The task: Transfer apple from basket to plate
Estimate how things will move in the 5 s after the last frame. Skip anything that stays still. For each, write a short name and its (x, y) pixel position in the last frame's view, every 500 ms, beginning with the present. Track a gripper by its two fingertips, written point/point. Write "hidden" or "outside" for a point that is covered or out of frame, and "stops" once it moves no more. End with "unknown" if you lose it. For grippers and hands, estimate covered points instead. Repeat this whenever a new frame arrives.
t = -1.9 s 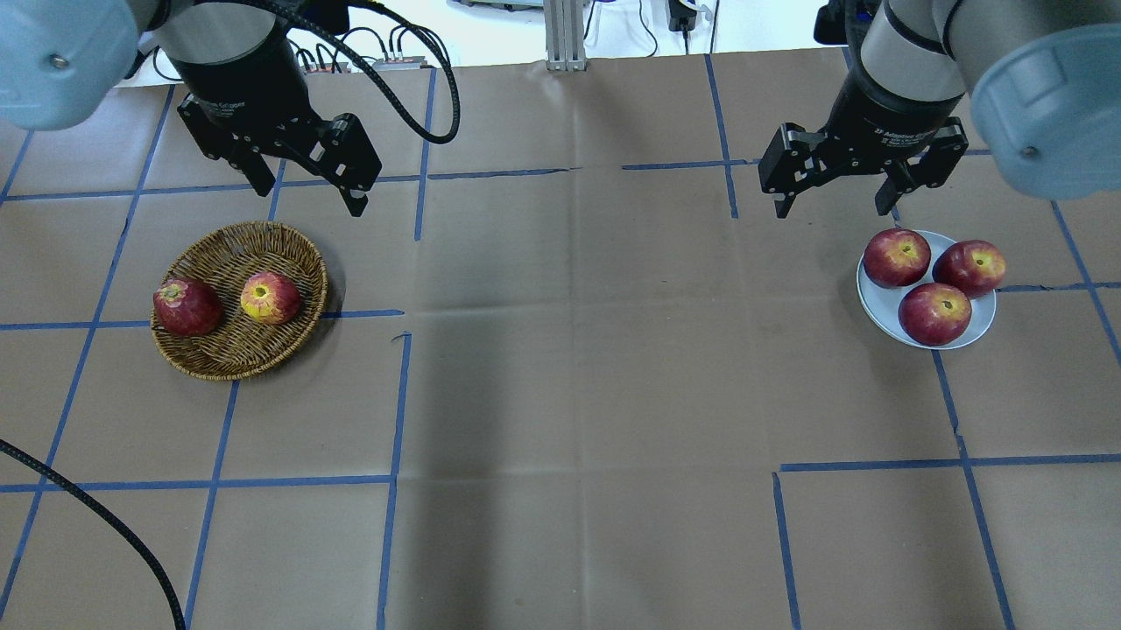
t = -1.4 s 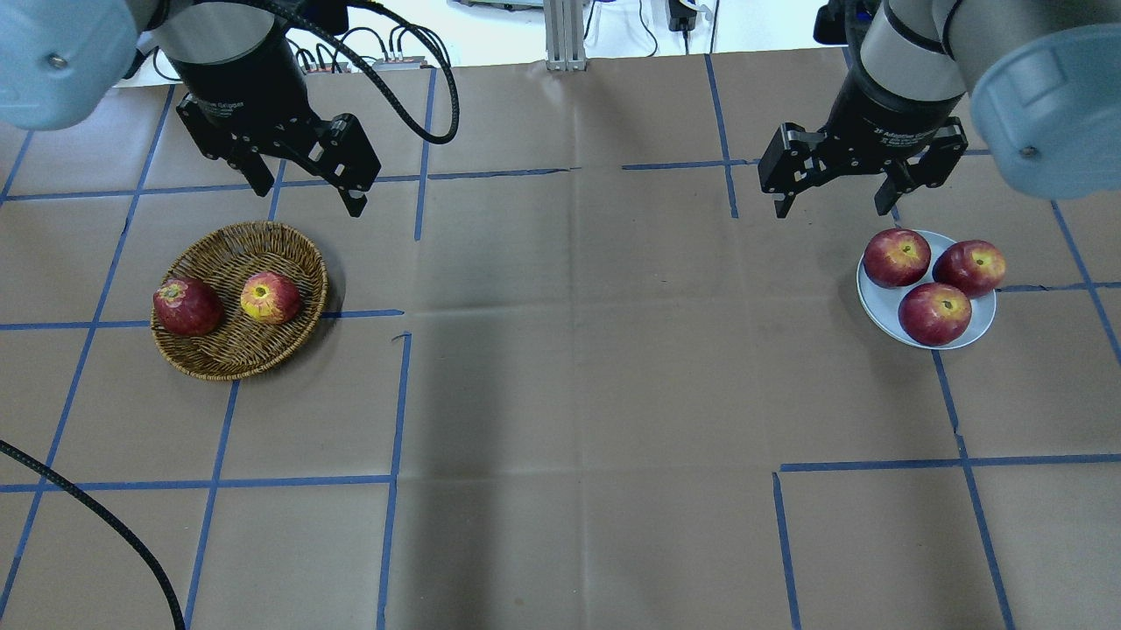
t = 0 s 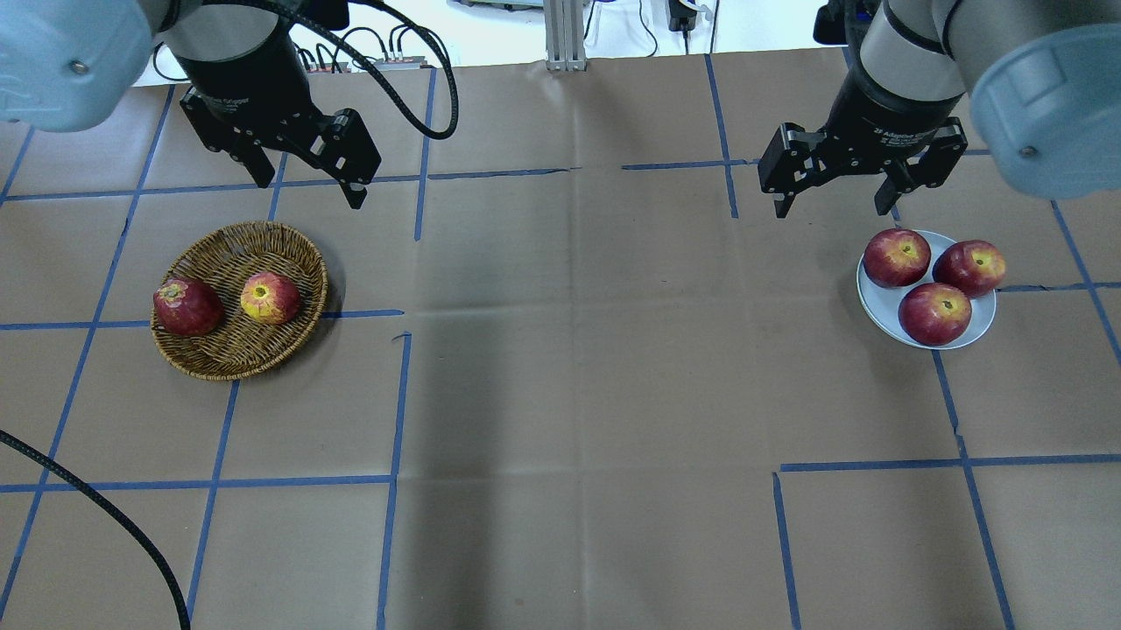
red and yellow apple: (270, 297) (270, 297) (270, 297) (270, 297) (268, 297) (267, 296) (316, 260) (477, 256) (556, 282) (574, 294) (580, 291)
robot's left gripper: (272, 179)/(356, 198) (278, 199)/(348, 218) (241, 236)/(301, 258) (232, 258)/(286, 278) (238, 273)/(290, 290) (252, 286)/(293, 299) (297, 252)/(329, 263) (474, 244)/(510, 250) (549, 276)/(584, 282) (553, 284)/(587, 290) (544, 279)/(595, 288)

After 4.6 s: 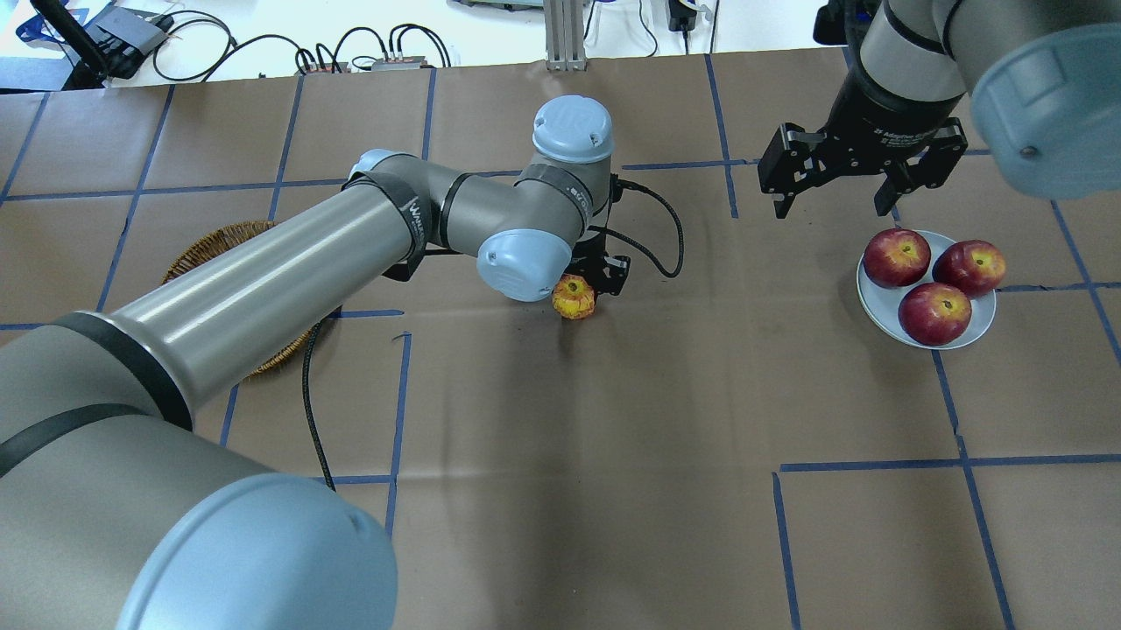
robot's left gripper: (553, 284)/(586, 290) (542, 277)/(596, 287) (497, 238)/(564, 249) (284, 210)/(371, 219) (200, 223)/(295, 224) (212, 225)/(308, 229) (228, 225)/(324, 237) stops
robot's right gripper: (783, 209)/(875, 208) (783, 209)/(875, 208) (782, 209)/(875, 208) (783, 207)/(875, 205) (758, 202)/(850, 202) (630, 211)/(713, 214) (552, 242)/(623, 246) (548, 273)/(611, 276) (556, 282)/(617, 285) (554, 286)/(614, 289) (562, 281)/(603, 283)

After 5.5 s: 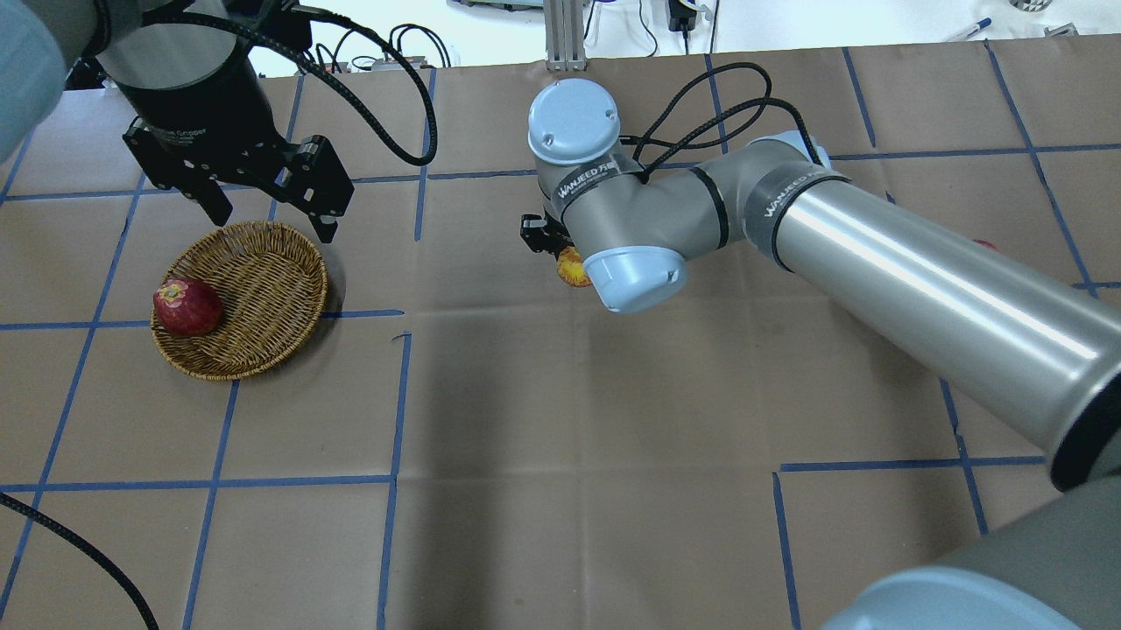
red and yellow apple: (582, 263) (709, 217) (849, 216) (988, 215) (978, 238) (964, 255) (957, 257) stops
robot's right gripper: (573, 241)/(613, 244) (699, 188)/(744, 187) (892, 170)/(938, 162) (962, 212)/(1003, 205) (946, 244)/(985, 237) (936, 251)/(976, 244) (931, 244)/(995, 232) (922, 202)/(992, 189) (866, 195)/(948, 189) (799, 223)/(890, 221) (798, 231)/(891, 229)

